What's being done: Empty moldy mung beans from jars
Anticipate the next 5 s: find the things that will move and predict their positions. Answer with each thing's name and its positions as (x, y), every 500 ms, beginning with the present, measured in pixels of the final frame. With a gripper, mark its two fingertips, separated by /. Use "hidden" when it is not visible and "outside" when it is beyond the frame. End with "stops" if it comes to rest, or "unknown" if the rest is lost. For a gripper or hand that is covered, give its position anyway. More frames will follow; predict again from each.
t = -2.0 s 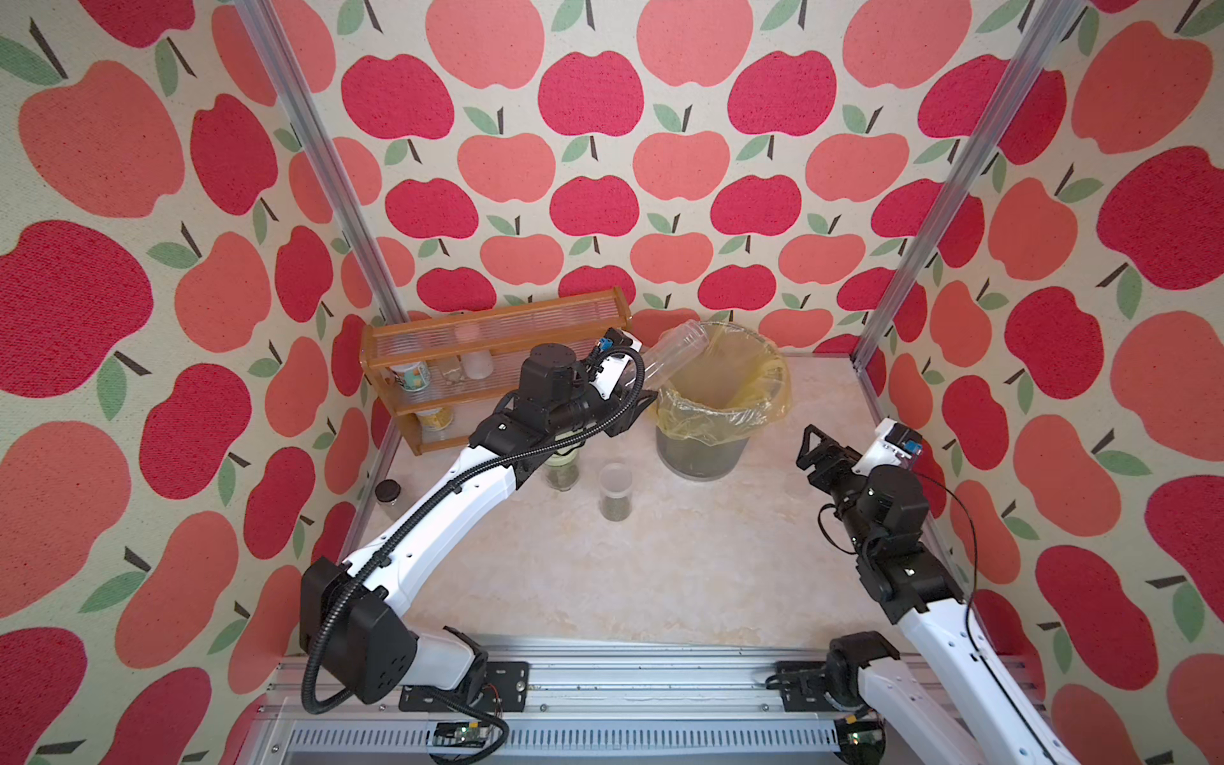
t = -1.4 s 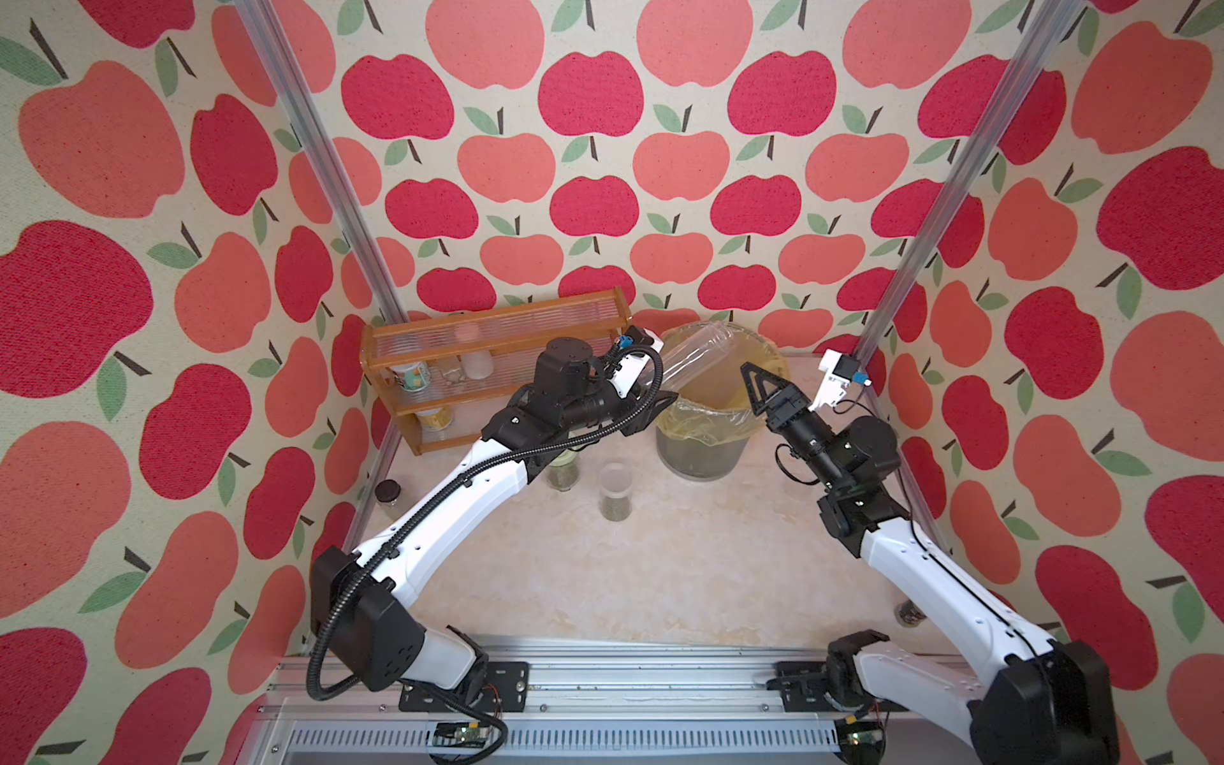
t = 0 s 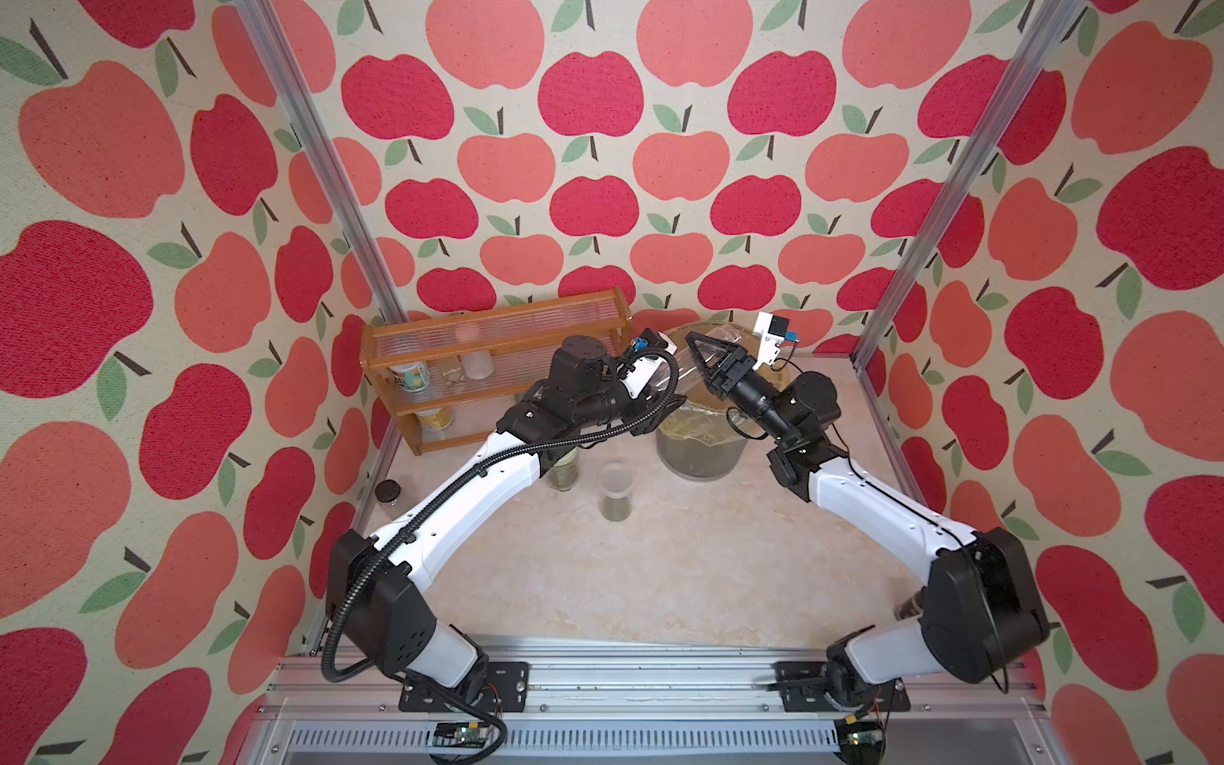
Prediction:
empty clear jar: (688, 367) (690, 369) (681, 365) (680, 363) (681, 363) (680, 363) (678, 363) (677, 363) (680, 357) (687, 341) (702, 347)
robot's left gripper: (664, 375)/(685, 399) (658, 369)/(686, 404) (655, 359)/(684, 395) (654, 350)/(683, 384) (662, 356)/(688, 388) (666, 355)/(689, 384) (668, 354)/(690, 382) (670, 354)/(689, 380) (667, 353)/(686, 375) (647, 335)/(670, 353) (686, 352)/(709, 367)
robot's right gripper: (689, 335)/(689, 345) (694, 336)/(695, 346) (707, 328)/(704, 337) (708, 326)/(703, 336) (709, 325)/(705, 334) (701, 329)/(697, 339) (702, 327)/(697, 337) (700, 327)/(695, 337) (706, 322)/(697, 340) (751, 343)/(769, 353) (781, 398)/(818, 407)

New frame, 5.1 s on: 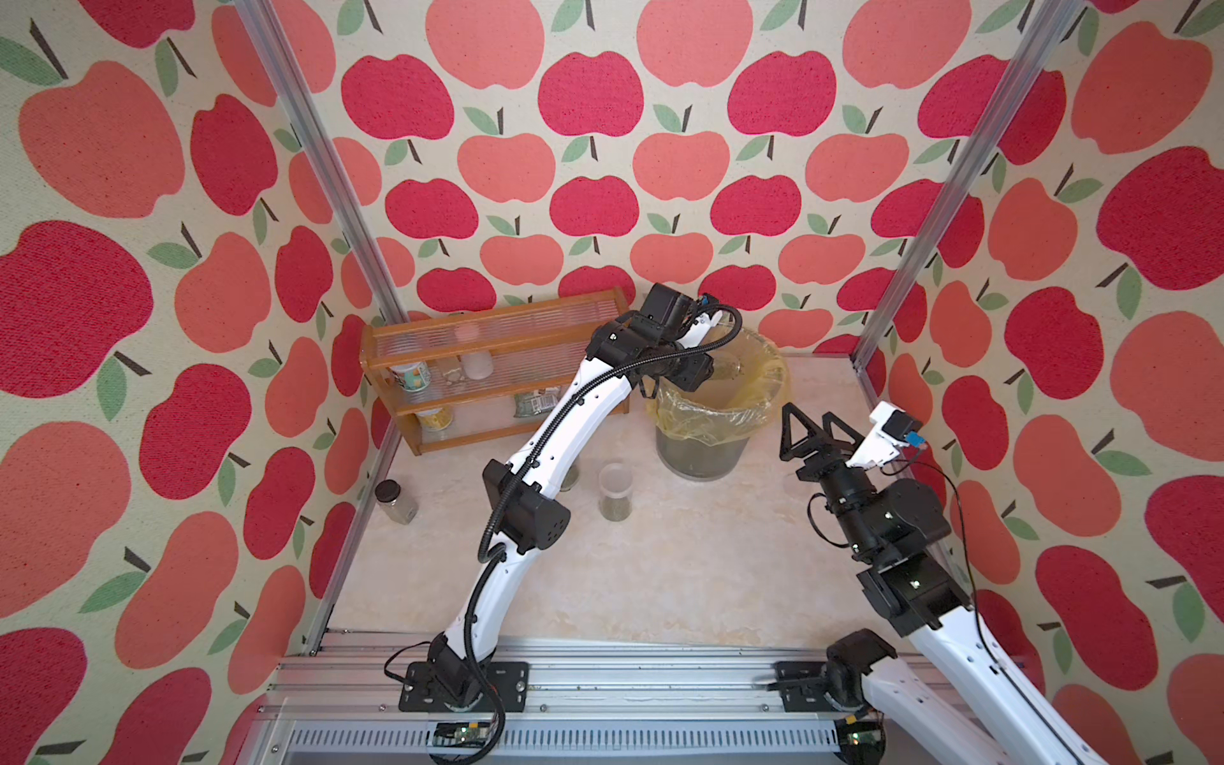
robot's left gripper: (688, 358)/(710, 372) (675, 353)/(700, 371) (671, 337)/(695, 352) (668, 332)/(693, 346) (675, 347)/(699, 363) (669, 361)/(693, 376) (672, 364)/(696, 380) (678, 353)/(702, 370) (676, 350)/(700, 368) (678, 326)/(702, 345) (664, 325)/(689, 344)
robot's right gripper: (788, 405)/(825, 415) (802, 408)/(841, 419) stops

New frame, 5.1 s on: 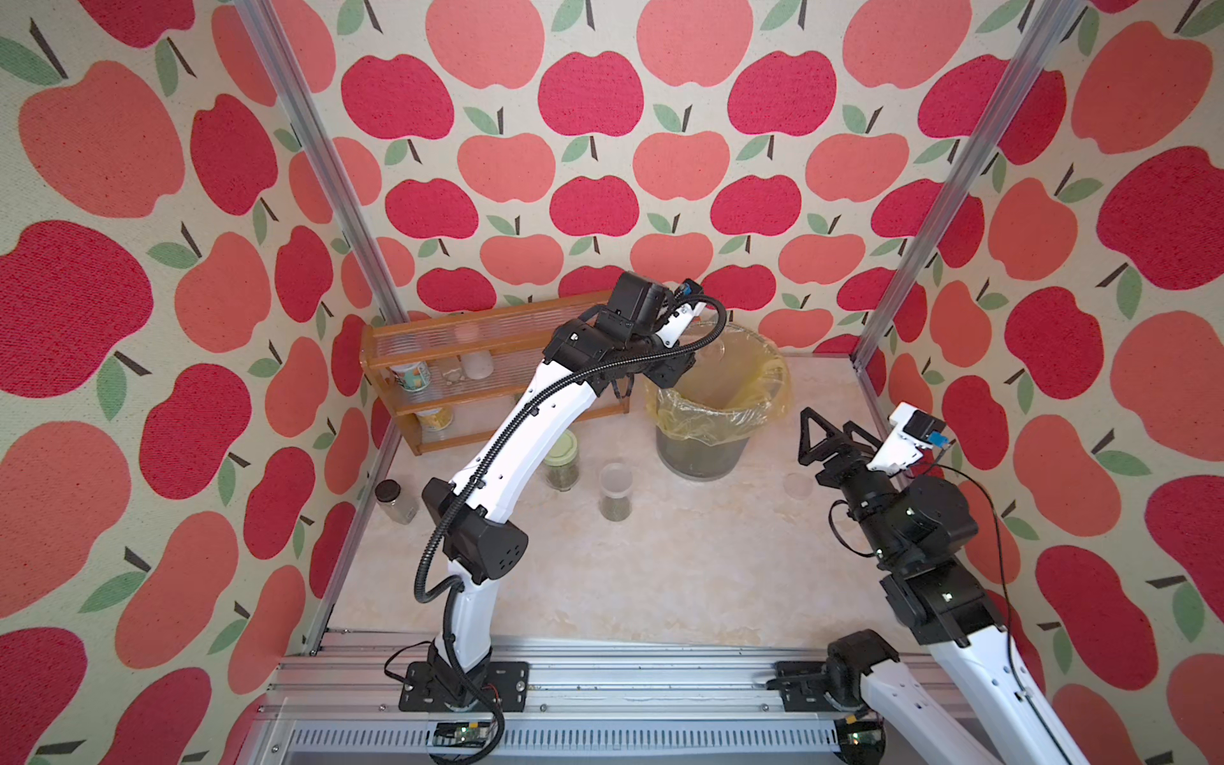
empty clear jar: (692, 348) (696, 360) (692, 379) (694, 334) (696, 320) (701, 346) (713, 356) (723, 365) (720, 370) stops
robot's left gripper: (669, 344)/(692, 362) (673, 352)/(696, 371) (666, 367)/(689, 386) (669, 370)/(692, 390) (677, 357)/(701, 377) (673, 333)/(698, 353) (676, 353)/(699, 377) (683, 362)/(702, 390) (692, 365)/(708, 395) stops
robot's right gripper: (804, 410)/(844, 424) (804, 410)/(844, 424) (805, 410)/(845, 424) (812, 413)/(851, 427) (801, 411)/(841, 425) (799, 408)/(838, 423) (782, 380)/(798, 394) (772, 375)/(774, 377) (757, 368)/(758, 369) (750, 357)/(750, 356) (739, 353)/(739, 353)

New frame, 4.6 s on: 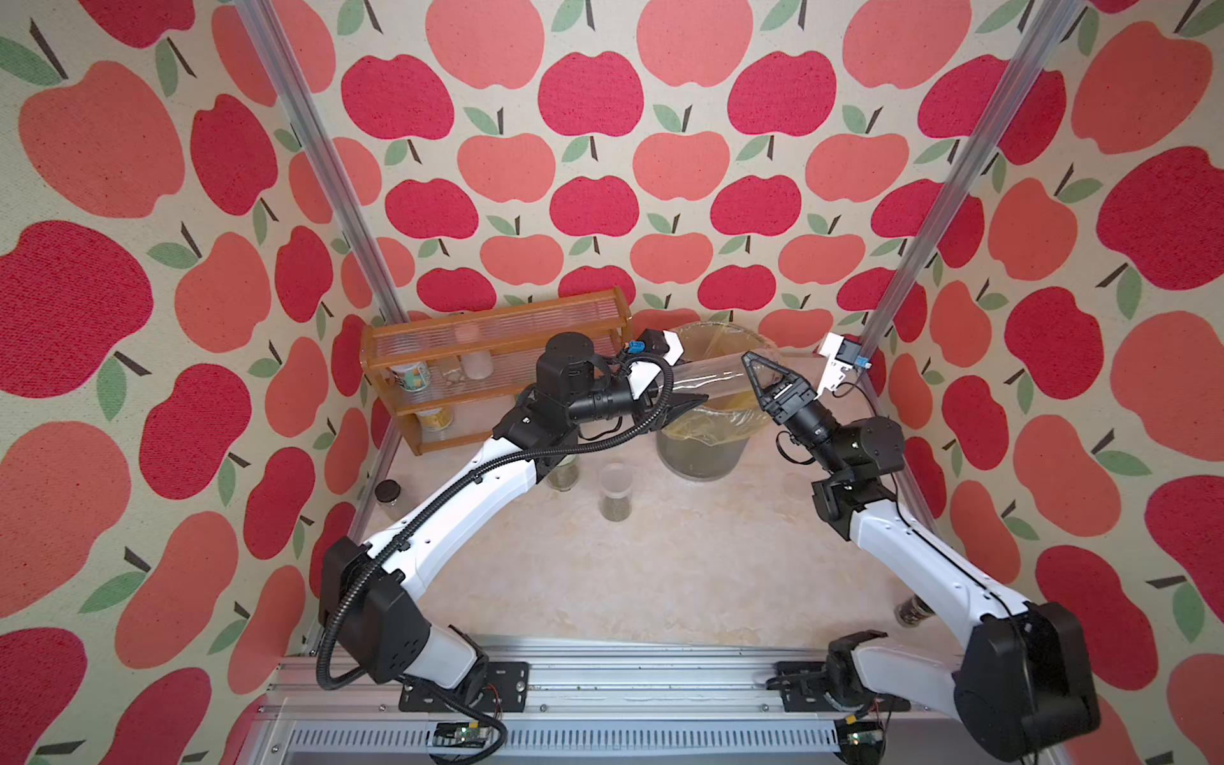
empty clear jar: (715, 375) (717, 375) (714, 370) (712, 368) (712, 369) (718, 372) (724, 377) (727, 373) (750, 364) (811, 368) (852, 381)
robot's left gripper: (693, 367)/(706, 397) (698, 365)/(710, 394) (698, 362)/(709, 392) (694, 359)/(706, 388) (693, 362)/(706, 393) (697, 364)/(714, 397) (701, 369)/(718, 402) (669, 353)/(699, 392) (642, 348)/(680, 389) (632, 353)/(676, 399) (612, 374)/(660, 419)
robot's right gripper: (746, 354)/(746, 354) (738, 353)/(738, 353) (745, 345)/(741, 346) (741, 342)/(736, 343) (738, 343)/(735, 346) (744, 342)/(744, 345) (750, 346)/(755, 350) (757, 347)/(764, 352) (783, 339)/(792, 345) (846, 349)/(871, 353) (839, 382)/(870, 387)

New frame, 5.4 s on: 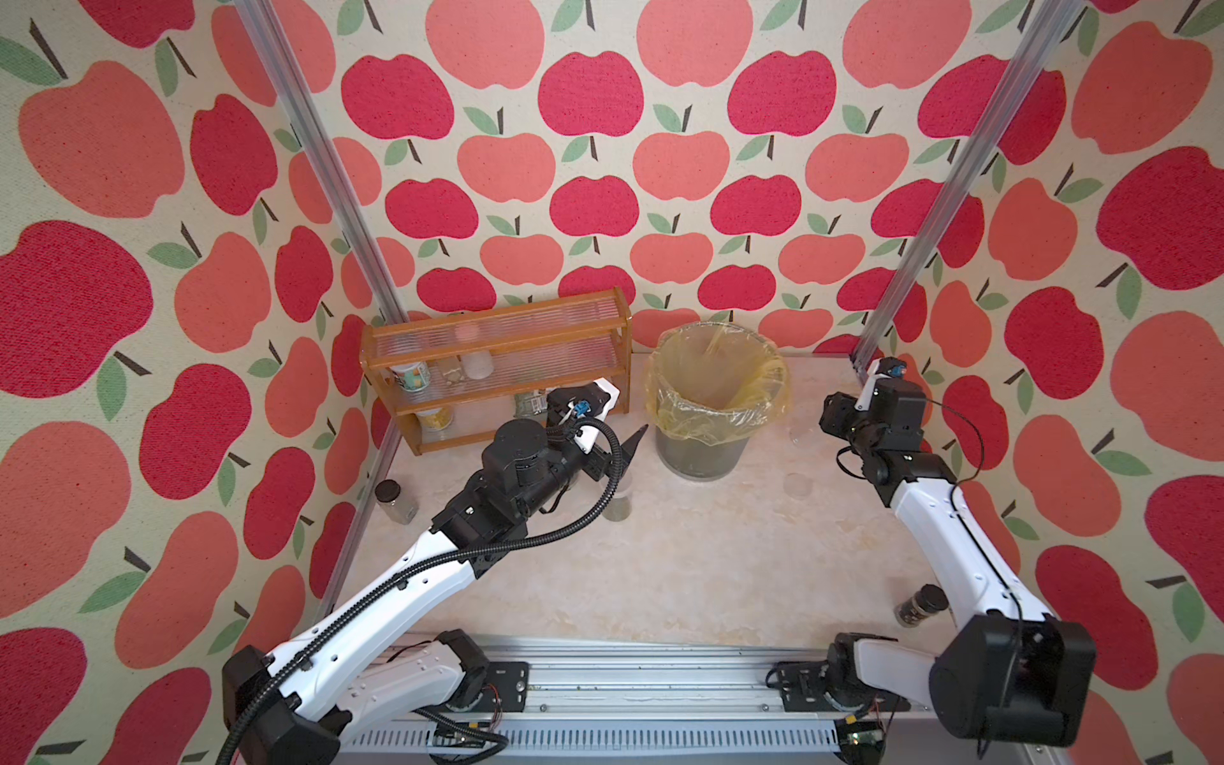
robot's left gripper: (597, 386)/(645, 427) (595, 388)/(643, 425) (599, 391)/(645, 427) (600, 392)/(646, 428) (604, 395)/(648, 431) (603, 393)/(648, 428) (594, 391)/(640, 422) (579, 394)/(627, 418) (580, 434)/(622, 456) (596, 451)/(634, 470) (601, 466)/(637, 482)
robot's right gripper: (828, 399)/(853, 408) (820, 395)/(844, 403) (822, 383)/(845, 390) (813, 382)/(846, 393) (806, 382)/(843, 394) (806, 378)/(846, 390) (804, 366)/(847, 376) (803, 385)/(852, 391) (778, 394)/(825, 396) (754, 430)/(797, 429) (744, 435)/(785, 430)

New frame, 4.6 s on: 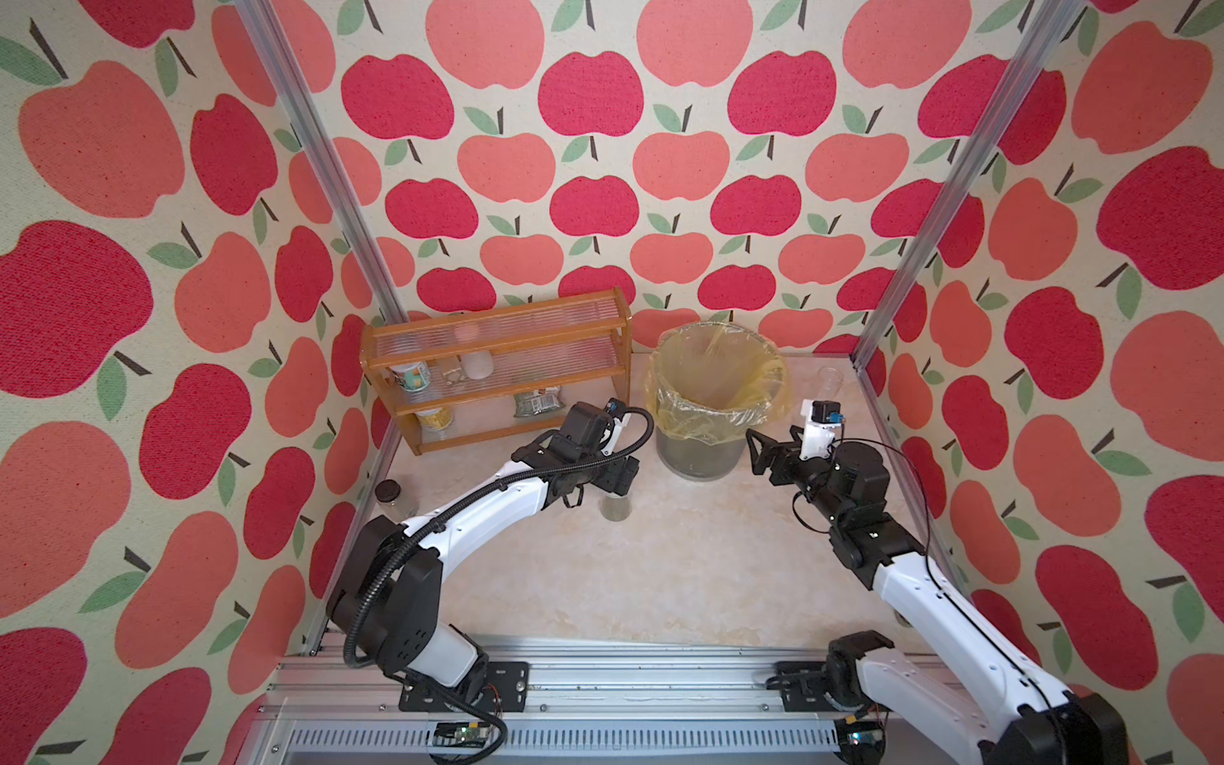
open clear jar with mung beans: (616, 492) (616, 492) (616, 492) (612, 481) (600, 443) (595, 363) (638, 336) (672, 319) (693, 328) (706, 350) (713, 356)
robot's left gripper: (599, 453)/(636, 471) (602, 469)/(637, 486) (604, 476)/(632, 488) (599, 464)/(628, 478) (578, 426)/(610, 439) (573, 347)/(609, 358) (605, 317)/(638, 329) (657, 291)/(687, 306) (673, 305)/(700, 319) (681, 324)/(706, 334) (688, 326)/(710, 333)
robot's right gripper: (748, 432)/(790, 429) (743, 437)/(785, 432) (743, 437)/(785, 433) (730, 444)/(765, 432) (719, 452)/(747, 431) (716, 419)/(741, 401) (733, 386)/(747, 377) (765, 366)/(774, 356) (729, 394)/(747, 359) (717, 396)/(746, 355) (717, 390)/(750, 346)

